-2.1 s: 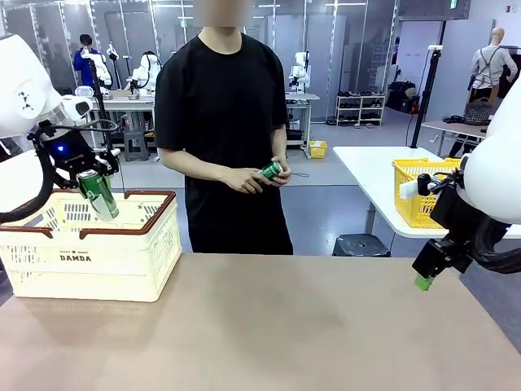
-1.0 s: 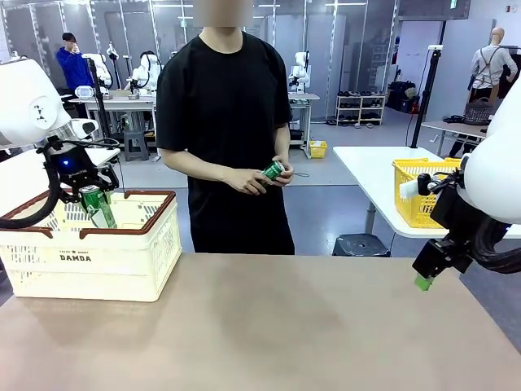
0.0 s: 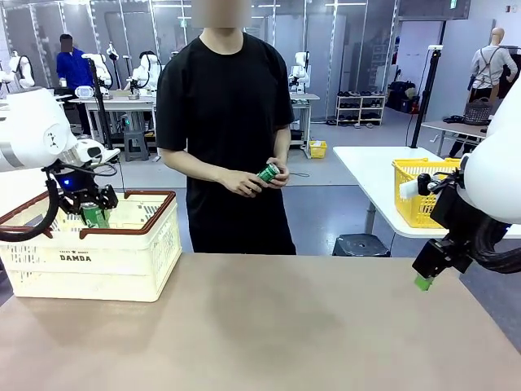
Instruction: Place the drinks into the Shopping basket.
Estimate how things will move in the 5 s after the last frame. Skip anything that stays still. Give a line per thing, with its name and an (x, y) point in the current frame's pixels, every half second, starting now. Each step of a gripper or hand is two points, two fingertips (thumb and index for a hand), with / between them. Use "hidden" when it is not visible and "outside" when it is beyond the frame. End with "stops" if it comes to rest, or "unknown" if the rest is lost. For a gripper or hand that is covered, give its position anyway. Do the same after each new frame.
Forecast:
green soda can: (265, 175) (278, 174) (292, 173) (305, 172) (314, 172) (316, 175) (307, 181) (291, 221) (269, 299) (267, 317) (267, 317)
hand on the left: (257, 174)/(268, 186) (271, 173)/(282, 184) (285, 172)/(296, 182) (298, 171)/(309, 181) (307, 171)/(317, 182) (309, 173)/(317, 184) (299, 177)/(306, 190) (286, 213)/(286, 230) (272, 282)/(258, 309) (271, 290)/(258, 316) (270, 247)/(264, 257)
hand on the right: (269, 160)/(275, 177) (282, 159)/(290, 175) (296, 158)/(304, 174) (309, 157)/(317, 173) (319, 158)/(326, 174) (322, 160)/(328, 177) (314, 165)/(320, 185) (306, 180)/(311, 197) (297, 202)/(302, 211) outside (339, 201)/(346, 206)
robot's left gripper: (107, 219)/(86, 222) (107, 236)/(87, 239) (108, 247)/(88, 250) (110, 254)/(90, 256) (114, 250)/(85, 254) (116, 244)/(86, 247) (116, 245)/(86, 249) (116, 244)/(86, 247) (113, 226)/(82, 226) (113, 201)/(81, 196) (121, 237)/(96, 225)

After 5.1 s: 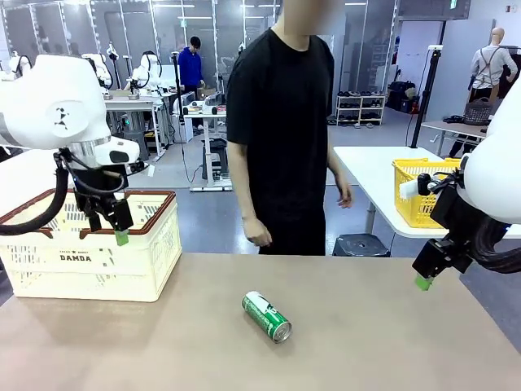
blue can with white lettering: hidden hidden hidden hidden (416, 139) (348, 155) (339, 160) (329, 160) (304, 159) (278, 156) (261, 157)
hand on the left: (270, 239)/(265, 245) (274, 234)/(273, 243) (278, 229)/(280, 240) (281, 228)/(283, 240) (302, 218)/(297, 226) (326, 157)/(342, 170) (330, 160)/(339, 170) (320, 158)/(328, 170) (296, 157)/(304, 169) (269, 156)/(277, 168) (254, 157)/(262, 168)
hand on the right: (339, 201)/(346, 206) (378, 187)/(393, 191) (418, 173)/(440, 177) (420, 173)/(437, 174) (409, 128)/(428, 120) (353, 140)/(366, 152) (347, 150)/(355, 161) (336, 147)/(342, 163) (312, 146)/(315, 161) (282, 144)/(286, 160) (266, 144)/(269, 159)
robot's left gripper: (120, 244)/(97, 230) (119, 248)/(97, 234) (120, 248)/(99, 234) (170, 242)/(161, 220) (199, 248)/(208, 226) (222, 253)/(238, 234) (233, 262)/(250, 244) (236, 264)/(256, 247) (243, 285)/(270, 271) (246, 301)/(275, 288) (259, 319)/(285, 304)

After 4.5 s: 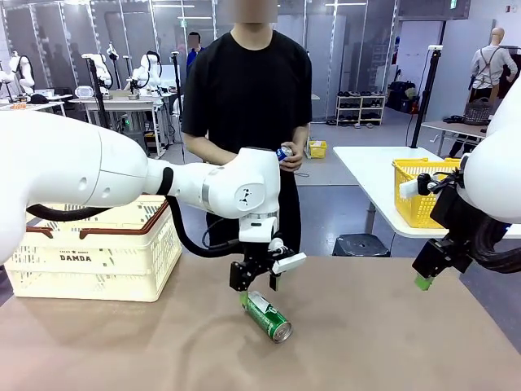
green soda can: (267, 317) (271, 316) (274, 316) (276, 311) (274, 294) (273, 277) (268, 261) (246, 244) (228, 228) (218, 213) (208, 197)
blue can with white lettering: (278, 156) (261, 157) (251, 157) (255, 157) (274, 157) (294, 157) (310, 158) (315, 160) (315, 161) (298, 160) (280, 159)
hand on the left: (269, 156)/(277, 168) (254, 157)/(262, 168) (245, 158)/(252, 169) (249, 157)/(256, 169) (268, 155)/(276, 168) (287, 154)/(296, 168) (304, 153)/(312, 168) (308, 154)/(316, 169) (309, 155)/(315, 170) (292, 154)/(298, 169) (276, 153)/(280, 169)
hand on the right: (282, 144)/(286, 160) (266, 144)/(269, 159) (255, 144)/(260, 159) (259, 143)/(264, 158) (280, 143)/(284, 159) (300, 144)/(304, 159) (318, 145)/(322, 160) (323, 146)/(326, 163) (324, 147)/(325, 165) (306, 147)/(307, 164) (289, 146)/(289, 163)
robot's left gripper: (246, 301)/(275, 288) (259, 319)/(285, 304) (263, 322)/(282, 310) (270, 321)/(277, 316) (266, 322)/(281, 312) (271, 309)/(285, 298) (258, 268)/(271, 257) (228, 242)/(241, 230) (222, 244)/(235, 232) (222, 244)/(235, 233) (212, 219)/(223, 207)

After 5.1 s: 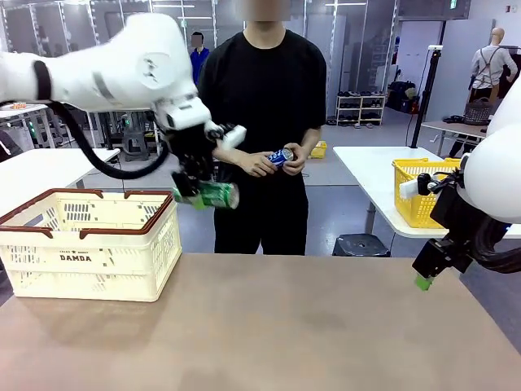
green soda can: (206, 194) (129, 175) (102, 179) (93, 186) (97, 191) (105, 200) (113, 209) (121, 220) (125, 234) (126, 246) (126, 255)
blue can with white lettering: (277, 159) (263, 159) (251, 159) (243, 159) (242, 158) (248, 158) (255, 157) (265, 157) (277, 158) (291, 159) (298, 160)
hand on the left: (273, 153)/(277, 169) (258, 152)/(263, 168) (248, 153)/(252, 168) (239, 153)/(244, 168) (238, 153)/(243, 168) (244, 152)/(250, 167) (250, 152)/(256, 166) (260, 152)/(266, 167) (272, 153)/(278, 167) (285, 155)/(291, 169) (292, 156)/(298, 170)
hand on the right: (286, 146)/(286, 163) (271, 146)/(271, 163) (260, 146)/(259, 162) (251, 146)/(251, 162) (250, 146)/(251, 162) (256, 145)/(258, 161) (262, 144)/(264, 161) (272, 144)/(275, 161) (283, 145)/(287, 161) (297, 146)/(300, 162) (304, 147)/(306, 164)
robot's left gripper: (200, 207)/(210, 195) (132, 184)/(138, 172) (87, 198)/(91, 186) (93, 199)/(97, 187) (93, 201)/(96, 189) (99, 210)/(103, 199) (106, 218)/(112, 209) (118, 231)/(125, 223) (121, 244)/(128, 236) (125, 252)/(132, 244) (126, 258)/(133, 250)

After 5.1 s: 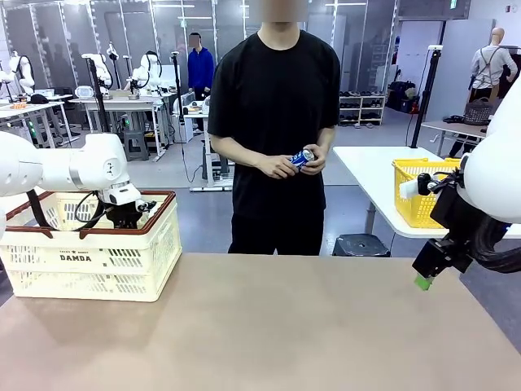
blue can with white lettering: (299, 160) (286, 161) (270, 161) (267, 161) (263, 161) (260, 161) (269, 182) (278, 203) (270, 252) (257, 294) (256, 299)
hand on the left: (292, 156)/(298, 170) (279, 157)/(285, 171) (264, 157)/(269, 171) (260, 159)/(267, 171) (257, 160)/(265, 172) (253, 162)/(263, 172) (262, 180)/(270, 191) (271, 199)/(277, 211) (273, 248)/(266, 259) (266, 288)/(250, 302) (266, 253)/(258, 262)
hand on the right: (304, 147)/(306, 164) (291, 148)/(293, 165) (275, 148)/(278, 165) (270, 148)/(274, 163) (265, 147)/(271, 162) (260, 147)/(268, 160) (283, 159)/(286, 170) (305, 171)/(304, 179) (316, 172)/(312, 178) (320, 169)/(316, 175) (384, 159)/(392, 166)
robot's left gripper: (126, 259)/(132, 251) (122, 261)/(133, 248) (120, 259)/(131, 245) (120, 260)/(131, 246) (120, 255)/(131, 241) (115, 227)/(129, 213) (111, 216)/(131, 199) (113, 231)/(143, 212) (111, 228)/(140, 210) (124, 231)/(154, 212) (178, 245)/(209, 225)

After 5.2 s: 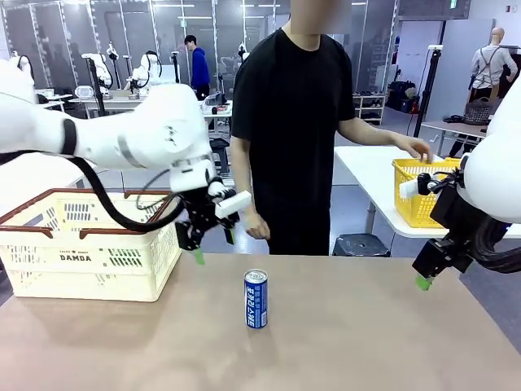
blue can with white lettering: (256, 299) (256, 299) (256, 299) (256, 299) (256, 299) (256, 299) (256, 299) (258, 298) (260, 298) (263, 296) (263, 270)
blue drink can: hidden hidden hidden hidden (355, 154) (291, 169) hidden hidden hidden hidden hidden
hand on the left: (267, 233)/(264, 239) (264, 229)/(264, 238) (265, 230)/(266, 239) outside (282, 179)/(287, 191) (273, 173)/(281, 182) outside outside outside outside outside
hand on the right: (415, 155)/(430, 161) (424, 174)/(448, 177) (426, 175)/(449, 176) (409, 150)/(431, 147) (351, 138)/(368, 141) (290, 151)/(302, 163) (269, 151)/(277, 163) outside outside outside outside
robot's left gripper: (200, 259)/(230, 241) (222, 263)/(250, 247) (221, 264)/(249, 247) (233, 267)/(262, 250) (241, 280)/(271, 264) (243, 289)/(272, 274) (245, 297)/(273, 282) (254, 296)/(271, 287) (262, 294)/(264, 293) (258, 300)/(275, 290) (260, 272)/(277, 261)

